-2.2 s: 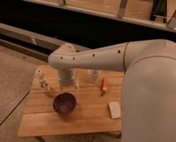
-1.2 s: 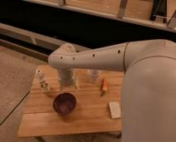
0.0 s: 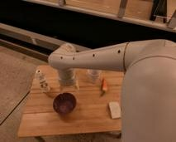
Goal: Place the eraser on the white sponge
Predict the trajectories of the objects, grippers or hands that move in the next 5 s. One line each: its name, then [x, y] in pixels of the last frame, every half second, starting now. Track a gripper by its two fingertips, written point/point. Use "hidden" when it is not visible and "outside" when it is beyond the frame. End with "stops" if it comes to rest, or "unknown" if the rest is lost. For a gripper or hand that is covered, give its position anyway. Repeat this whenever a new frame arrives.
robot's right gripper: [61, 93]/[78, 92] [61, 93]/[78, 92] [61, 93]/[78, 92] [63, 90]/[78, 87] [62, 85]/[76, 82] [64, 80]/[78, 79] [63, 79]/[76, 79] [62, 79]/[75, 79] [62, 79]/[74, 79] [65, 80]/[70, 80] [67, 78]/[68, 78]

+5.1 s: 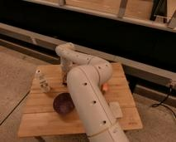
black eraser with orange label: [67, 79] [67, 77] [70, 79] [78, 86] [86, 92] [91, 97] [95, 103] [98, 108] [101, 109] [105, 108] [108, 108]
robot's right gripper: [67, 78]/[68, 78] [67, 75]/[68, 75] [72, 78]/[73, 78] [80, 85]/[81, 85] [87, 90]/[88, 90] [93, 95]/[94, 96] [98, 101]/[99, 102] [100, 106]/[102, 107] [104, 106]/[105, 107] [108, 106]/[109, 106] [111, 106]/[112, 107]

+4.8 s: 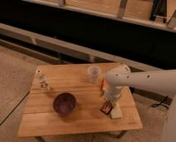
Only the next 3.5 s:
black eraser with orange label: [107, 107] [110, 109] [112, 110] [113, 109] stops
robot's right gripper: [110, 106]/[111, 106] [112, 108]/[113, 108] [114, 108]/[116, 109] [115, 108]/[116, 109] [113, 106]/[120, 110] [109, 103]/[125, 112] [108, 102]/[125, 112] [107, 100]/[124, 110]

